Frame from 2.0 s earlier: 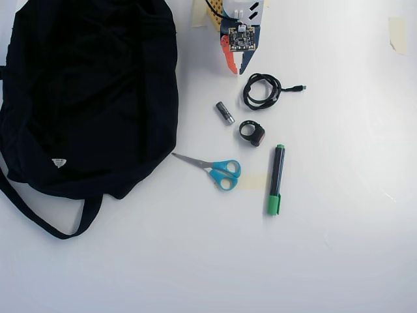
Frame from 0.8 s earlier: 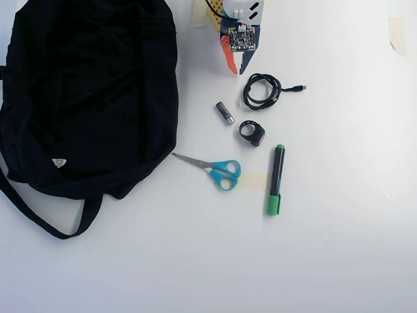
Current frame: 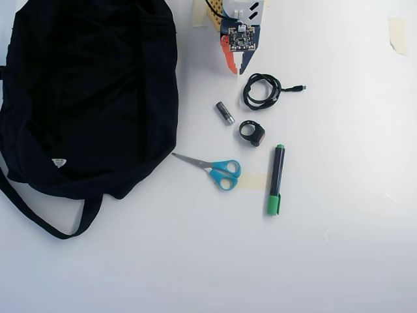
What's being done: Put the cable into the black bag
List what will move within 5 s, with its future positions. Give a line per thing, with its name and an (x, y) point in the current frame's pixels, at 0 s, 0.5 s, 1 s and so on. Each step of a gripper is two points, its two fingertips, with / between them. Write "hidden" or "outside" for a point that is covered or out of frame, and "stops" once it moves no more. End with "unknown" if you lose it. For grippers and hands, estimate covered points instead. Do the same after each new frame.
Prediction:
gripper: (241, 77)/(241, 77) (254, 101)/(253, 101) (279, 143)/(279, 143) (300, 181)/(300, 181) (296, 184)/(296, 184) (289, 184)/(289, 184) (282, 135)/(282, 135) (284, 95)/(284, 95) (278, 90)/(278, 90) (280, 88)/(280, 88) (276, 86)/(275, 87)

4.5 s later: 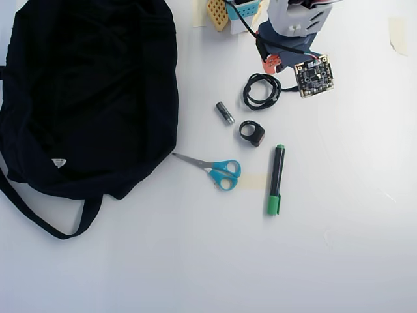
coiled black cable: (267, 91) (267, 91) (267, 91) (267, 91) (267, 91) (267, 91) (271, 93) (278, 96) (276, 98) (275, 101) (210, 104)
gripper: (280, 88)/(280, 88) (276, 86)/(275, 87) (267, 94)/(257, 106) (265, 98)/(253, 108) (262, 100)/(241, 117) (261, 108)/(241, 124) (260, 109)/(253, 115) (262, 109)/(261, 110) (279, 113)/(279, 114) (256, 114)/(255, 114) (197, 112)/(196, 112)

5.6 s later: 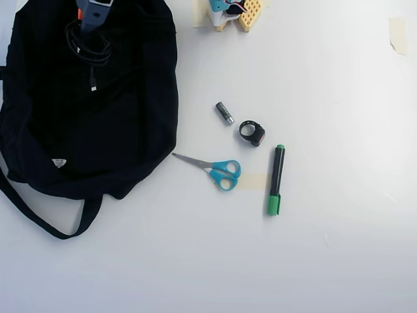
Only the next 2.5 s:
coiled black cable: (89, 48) (74, 43) stops
gripper: (68, 36)/(67, 36) (146, 90)/(135, 85) (278, 60)/(278, 60) (275, 61)/(275, 61) (250, 74)/(250, 74) (237, 76)/(237, 76)

